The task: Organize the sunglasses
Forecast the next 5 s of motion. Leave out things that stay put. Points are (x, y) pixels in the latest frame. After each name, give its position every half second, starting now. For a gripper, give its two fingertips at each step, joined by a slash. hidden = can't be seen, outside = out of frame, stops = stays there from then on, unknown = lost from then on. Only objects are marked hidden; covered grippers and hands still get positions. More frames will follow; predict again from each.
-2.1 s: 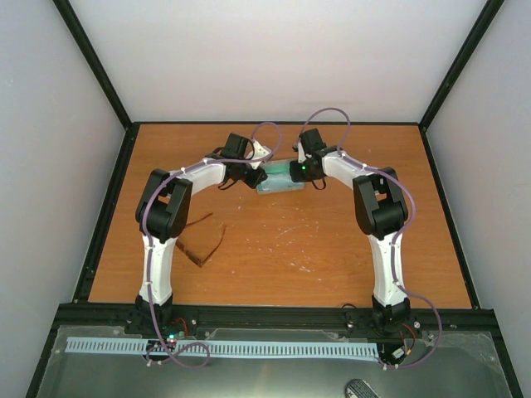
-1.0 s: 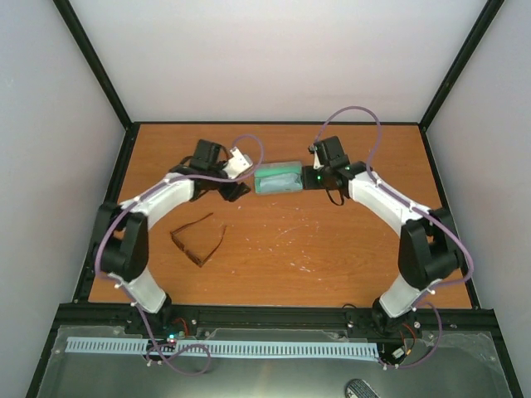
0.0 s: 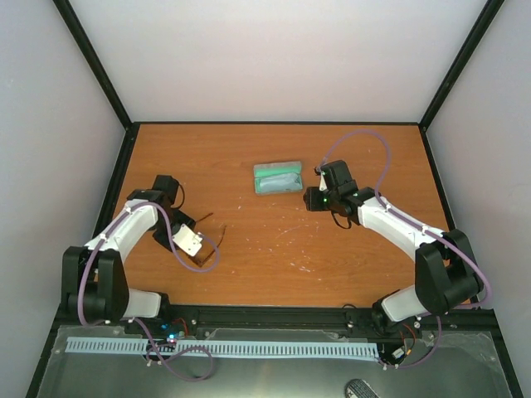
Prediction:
brown sunglasses: (196, 242) (196, 242) (196, 240) (201, 226) (233, 199) (261, 173) (263, 172) (265, 172) (267, 173) (267, 174) (273, 172)
robot's left gripper: (191, 232)/(178, 247) (188, 232)/(176, 245) (180, 239)/(177, 243) (187, 230)/(186, 231) (236, 191)/(236, 191) (263, 170)/(263, 171) (266, 166)/(266, 167) (268, 168)/(268, 169) (270, 168)/(270, 168) (271, 164)/(272, 171) (255, 148)/(259, 165)
robot's right gripper: (305, 197)/(319, 196) (305, 197)/(319, 197) (305, 199)/(319, 199) (304, 199)/(317, 199) (297, 172)/(305, 177) (281, 168)/(284, 176) (273, 175)/(274, 183) (272, 173)/(273, 181) (263, 178)/(264, 183) (264, 182)/(264, 183) (281, 170)/(281, 171)

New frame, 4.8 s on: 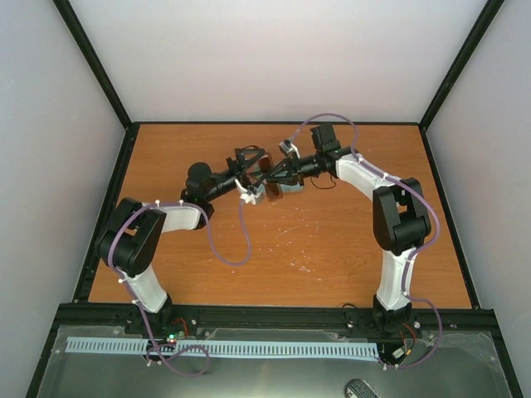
brown sunglasses: (268, 174) (280, 168) (283, 185) (280, 174) (278, 165) (282, 159) (294, 148) (285, 155) (285, 168) (293, 178) (307, 174)
robot's left gripper: (265, 151)/(269, 172) (253, 157)/(253, 157) (247, 118)/(247, 118) (271, 137)/(271, 137) (282, 155)/(282, 156) (277, 152)/(278, 154) (253, 154)/(253, 155) (280, 185)/(281, 187) (286, 172)/(286, 174) (250, 125)/(250, 125) (246, 165)/(246, 166)
robot's right gripper: (267, 178)/(267, 179) (281, 174)/(281, 174) (282, 189)/(282, 190) (279, 178)/(279, 178) (276, 166)/(276, 167) (281, 164)/(281, 165) (294, 146)/(295, 147) (280, 159)/(281, 160) (279, 170)/(280, 170) (290, 181)/(290, 182) (308, 172)/(309, 173)

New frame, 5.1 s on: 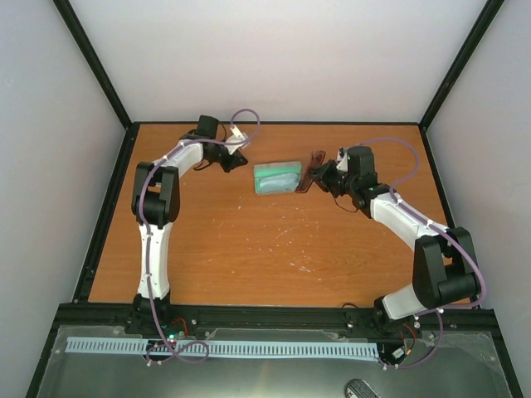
brown sunglasses: (309, 172) (309, 178) (296, 175) (286, 177) (284, 179) (282, 181) stops
robot's left gripper: (246, 162)/(247, 163) (259, 162)/(260, 162) (265, 176)/(265, 176) (265, 179)/(265, 179) (265, 179)/(265, 180) (265, 179)/(266, 180) (265, 179)/(266, 180) (265, 180)/(266, 180) (265, 181)/(265, 181) (267, 174)/(267, 174) (272, 173)/(272, 174)
robot's right gripper: (309, 171)/(310, 173) (307, 178)/(308, 179) (293, 177)/(294, 178) (285, 178)/(286, 179) (282, 178)/(283, 179) (279, 181)/(282, 184) (280, 179)/(284, 183) (286, 181)/(291, 185) (293, 176)/(295, 177) (301, 185)/(301, 186) (294, 187)/(294, 188)

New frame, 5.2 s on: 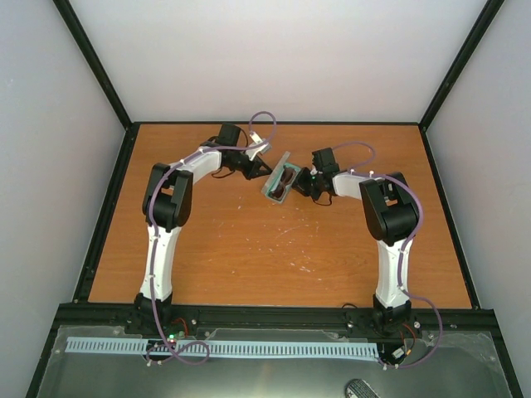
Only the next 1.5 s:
robot's left gripper: (272, 173)/(273, 173) (279, 177)/(280, 177) (271, 166)/(281, 180) (193, 155)/(217, 166)
robot's right gripper: (293, 187)/(293, 187) (292, 187)/(292, 187) (301, 187)/(311, 193) (331, 190)/(358, 200)

